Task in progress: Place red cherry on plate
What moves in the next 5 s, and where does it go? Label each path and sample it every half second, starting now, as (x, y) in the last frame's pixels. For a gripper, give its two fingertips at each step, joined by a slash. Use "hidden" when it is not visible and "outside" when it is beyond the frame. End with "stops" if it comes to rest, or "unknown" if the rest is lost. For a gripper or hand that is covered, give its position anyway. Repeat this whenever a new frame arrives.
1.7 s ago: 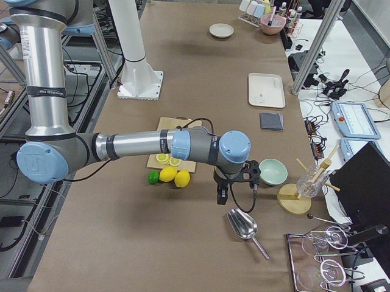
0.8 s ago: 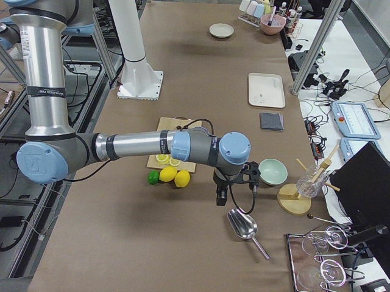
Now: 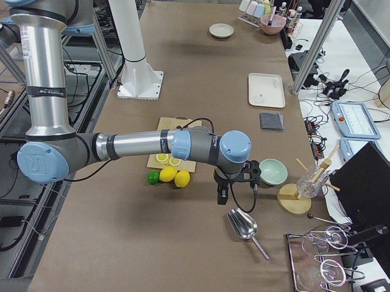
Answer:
round cream plate: (221, 30) (221, 30) (221, 30) (221, 30) (221, 30) (221, 30) (221, 30) (226, 32) (233, 35) (240, 37) (231, 62)
robot's left gripper: outside outside outside outside (225, 7)/(223, 12) (222, 22)/(220, 26) (219, 26)/(218, 29) (221, 22)/(221, 23) (232, 17)/(232, 17) (236, 30)/(236, 30) (228, 55)/(228, 56)
robot's right gripper: (221, 177)/(220, 199) (221, 177)/(220, 199) (222, 176)/(221, 198) (223, 175)/(223, 197) (225, 172)/(225, 195) (225, 171)/(225, 193) (226, 170)/(226, 192) (229, 168)/(229, 190) (229, 168)/(229, 190) (228, 170)/(227, 192) (227, 171)/(227, 193)

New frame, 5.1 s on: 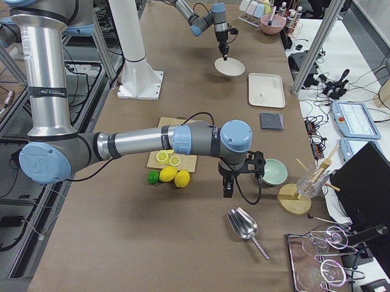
round cream plate: (230, 67) (218, 79) (213, 85) stops
dark red cherry pair: hidden hidden hidden hidden hidden hidden hidden hidden (183, 124) (188, 113) (197, 98)
robot's left gripper: (225, 60)/(225, 60) (211, 75)/(211, 75) (207, 73)/(209, 74) (218, 56)/(221, 59) (229, 43)/(231, 47) (228, 43)/(230, 47) (228, 42)/(230, 47) (229, 42)/(230, 46) (228, 42)/(230, 46) (229, 40)/(230, 45) (233, 31)/(233, 36)
robot's right gripper: (227, 171)/(227, 193) (227, 170)/(227, 192) (228, 163)/(229, 185) (228, 129)/(228, 146) (213, 123)/(213, 138) (199, 124)/(198, 138) (188, 121)/(189, 135) (185, 123)/(186, 135) (186, 127)/(186, 131) (190, 117)/(190, 120) (204, 89)/(204, 92)

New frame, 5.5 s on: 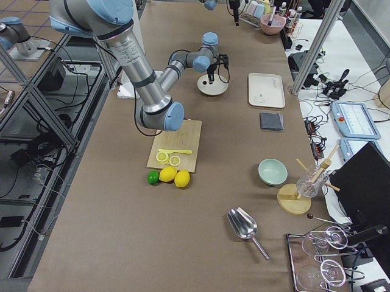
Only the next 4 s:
robot's left gripper: (236, 21)/(236, 27) (236, 20)/(236, 25) (236, 17)/(236, 23) (233, 11)/(234, 16) outside/(233, 2) outside stops
robot's right gripper: (210, 82)/(211, 84) (208, 82)/(208, 85) (211, 75)/(212, 84) (223, 88)/(225, 99) (232, 123)/(237, 136) (228, 168)/(232, 187) (220, 185)/(222, 207) stops

